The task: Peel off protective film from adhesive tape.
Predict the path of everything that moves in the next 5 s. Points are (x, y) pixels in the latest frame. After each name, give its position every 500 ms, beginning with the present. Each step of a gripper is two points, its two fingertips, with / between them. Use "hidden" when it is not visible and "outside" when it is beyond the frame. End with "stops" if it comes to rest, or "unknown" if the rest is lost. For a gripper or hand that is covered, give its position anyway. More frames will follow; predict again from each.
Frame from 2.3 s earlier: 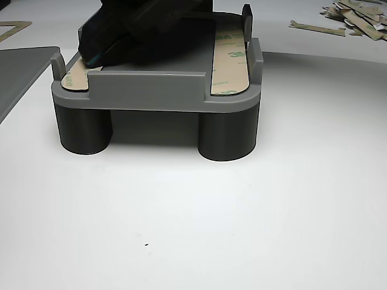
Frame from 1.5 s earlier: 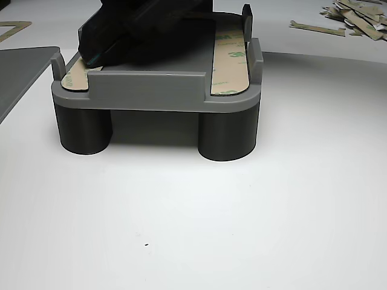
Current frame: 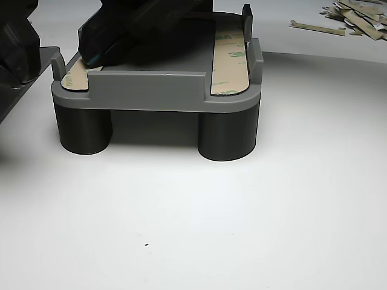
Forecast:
left gripper: (17, 88)/(25, 83) (29, 92)/(37, 88) (42, 96)/(49, 92) (54, 100)/(61, 97) (54, 106)/(61, 103) (55, 108)/(61, 105) stops

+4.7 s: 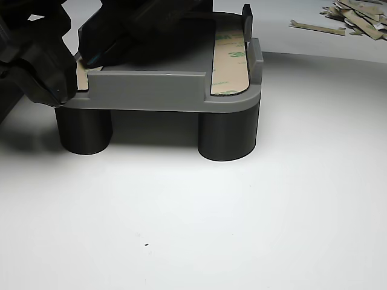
left gripper: (57, 106)/(64, 103) (56, 107)/(63, 104) (57, 107)/(63, 104) (57, 107)/(64, 104) (58, 105)/(65, 101) (59, 102)/(66, 99) (60, 99)/(66, 96) (60, 97)/(67, 94) (56, 97)/(63, 94) (54, 96)/(61, 93) (56, 90)/(64, 87)

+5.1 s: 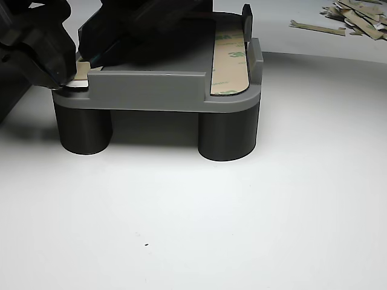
left gripper: (57, 89)/(64, 86) (57, 91)/(65, 88) (58, 92)/(65, 89) (59, 94)/(65, 91) (55, 95)/(62, 92) (52, 76)/(60, 73) (51, 45)/(59, 42) outside outside outside outside

